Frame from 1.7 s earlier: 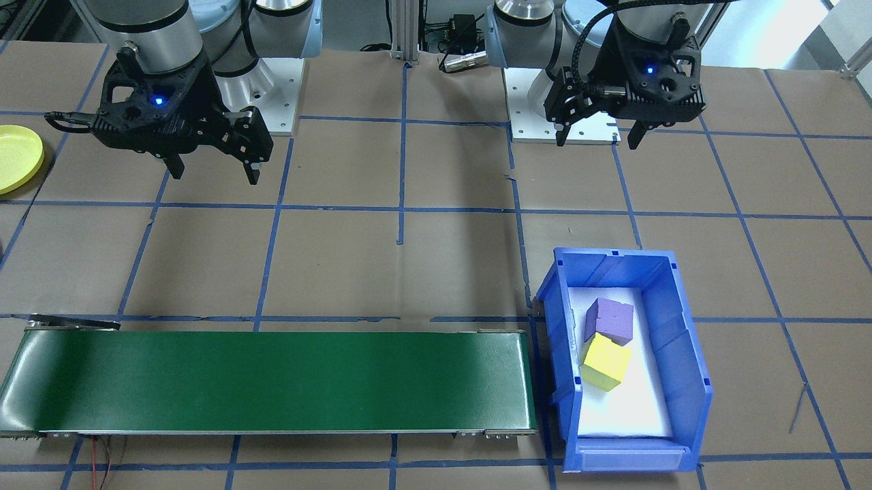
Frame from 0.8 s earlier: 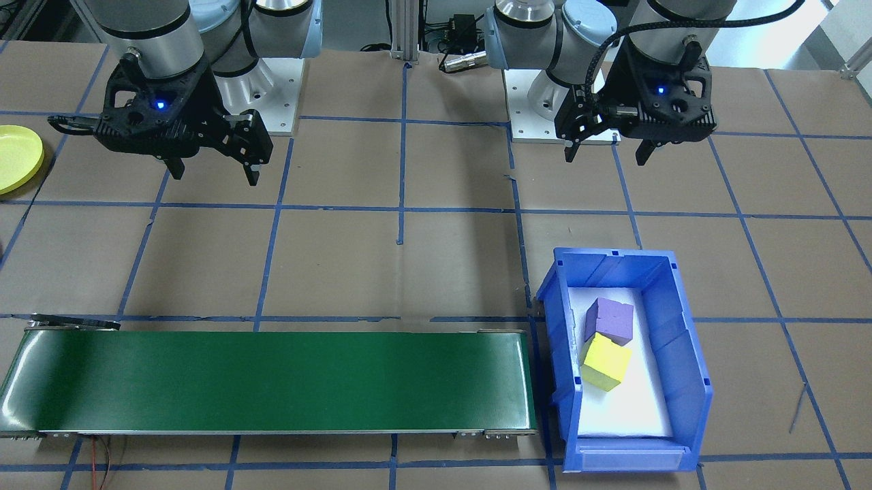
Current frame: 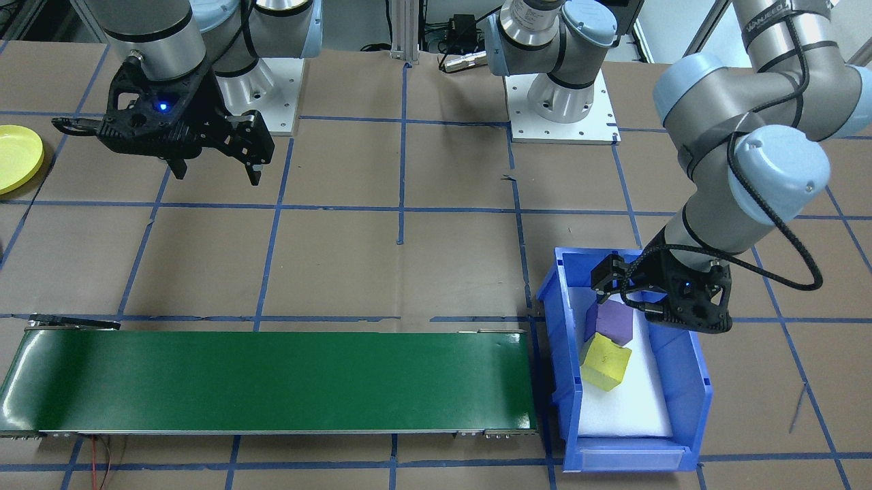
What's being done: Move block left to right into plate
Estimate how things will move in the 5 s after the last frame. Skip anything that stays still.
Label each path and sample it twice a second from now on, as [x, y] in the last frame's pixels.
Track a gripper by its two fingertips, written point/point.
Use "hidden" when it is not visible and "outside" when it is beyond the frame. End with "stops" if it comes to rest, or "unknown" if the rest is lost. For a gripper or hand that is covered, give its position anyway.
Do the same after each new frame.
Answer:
purple block: [609, 321] [610, 322] [611, 322] [617, 317] [627, 307] [623, 301] [578, 307] [542, 331] [507, 357] [477, 373] [455, 371]
robot's left gripper: [661, 308]/[602, 299] [647, 322]/[593, 314] [637, 320]/[587, 313] [620, 325]/[601, 322] [621, 324]/[613, 323] [640, 287]/[630, 286] [586, 291]/[576, 291] [529, 336]/[516, 336] [525, 354]/[475, 352] [521, 355]/[463, 352] [547, 330]/[485, 324]

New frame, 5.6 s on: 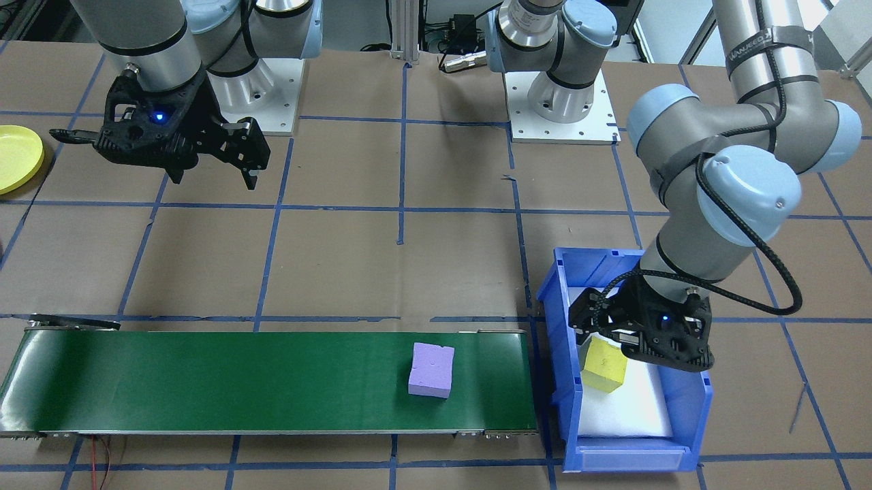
purple block: [431, 370] [410, 370] [389, 370] [368, 370] [347, 370] [326, 370] [306, 370] [285, 370] [264, 370] [242, 370] [220, 370]
yellow block: [605, 365] [605, 365] [606, 366] [607, 369] [608, 370] [612, 352] [617, 334] [561, 340] [498, 349] [456, 358] [449, 365]
robot's left gripper: [638, 352]/[575, 340] [657, 364]/[599, 348] [652, 362]/[600, 349] [632, 366]/[586, 353] [613, 363]/[601, 360] [630, 362]/[618, 359] [631, 324]/[617, 322] [551, 318]/[536, 317] [496, 338]/[482, 336] [469, 341]/[448, 337] [479, 357]/[432, 348]
robot's right gripper: [251, 184]/[183, 179] [243, 199]/[176, 191] [244, 219]/[177, 210] [241, 250]/[174, 241] [238, 346]/[172, 340] [180, 383]/[116, 383] [172, 378]/[119, 383] [166, 350]/[116, 358] [166, 344]/[116, 350] [163, 346]/[114, 349] [164, 357]/[119, 354]

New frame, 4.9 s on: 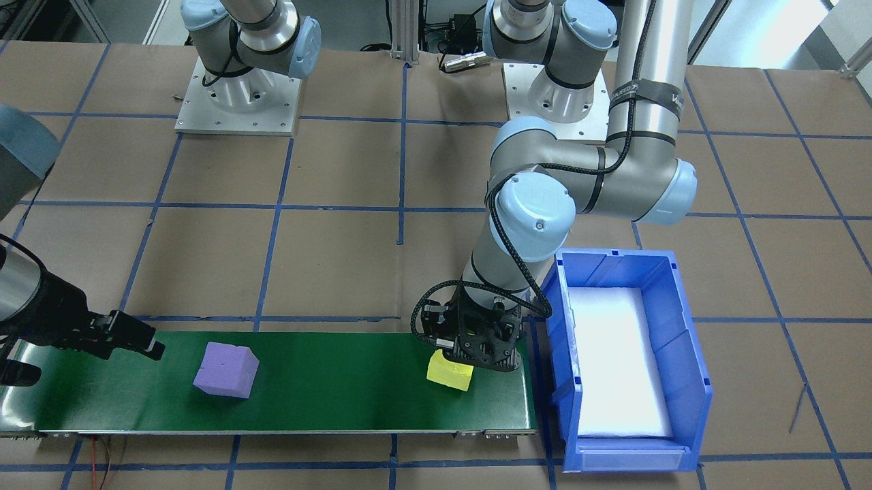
purple block: [226, 370] [204, 370] [183, 370] [168, 372] [155, 373] hidden hidden hidden hidden hidden hidden
yellow block: [451, 365] [443, 365] [433, 366] [412, 366] [391, 366] [370, 366] [349, 366] [327, 366] [305, 366] [283, 366] [261, 366]
robot's left gripper: [470, 353]/[440, 347] [487, 361]/[431, 350] [505, 364]/[445, 353] [586, 281]/[522, 271] [628, 183]/[562, 174] [633, 167]/[566, 159] [649, 162]/[580, 158] stops
robot's right gripper: [162, 354]/[115, 353] [178, 366]/[134, 359] [196, 375]/[152, 367] [197, 378]/[160, 373] [170, 377]/[148, 374] [57, 359]/[30, 359] outside outside outside outside [41, 325]/outside

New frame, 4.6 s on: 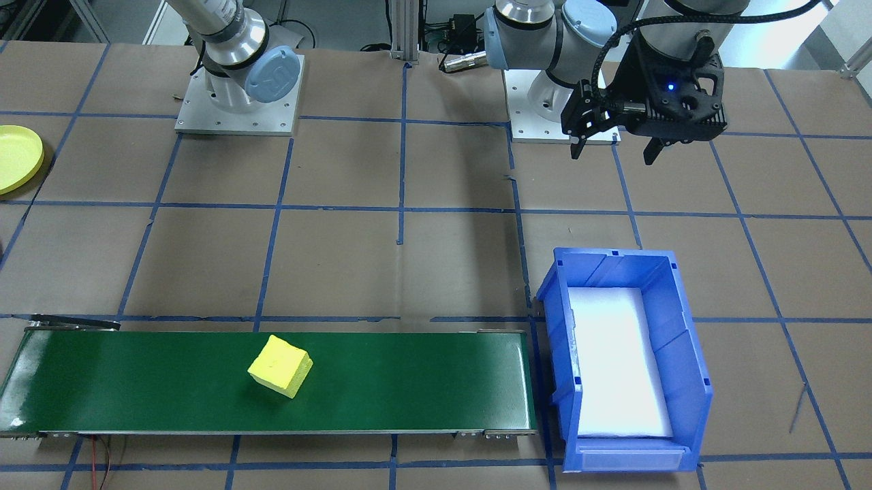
yellow block: [279, 366] [257, 366] [235, 366] [215, 366] [203, 370] [154, 344] [76, 294] [25, 261] hidden [1, 165] [1, 165]
robot's right gripper: outside [66, 334]/[10, 336] [178, 369]/[141, 353] [206, 385]/[175, 363] [219, 382]/[193, 363] [198, 382]/[178, 371] [111, 330]/[81, 329] [16, 239]/outside outside outside outside

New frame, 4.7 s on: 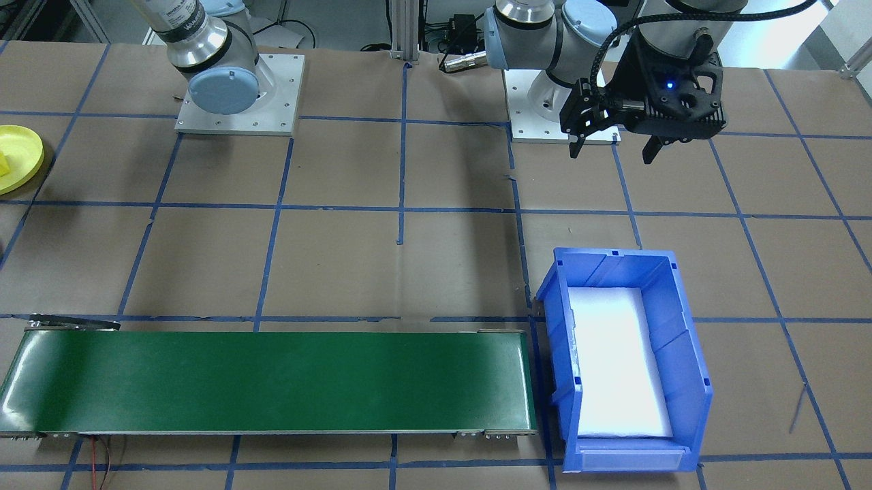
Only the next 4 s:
robot's right gripper: outside outside outside outside outside [103, 186]/[32, 185] [282, 183]/[213, 180] [299, 160]/[231, 158] [268, 152]/[197, 152]

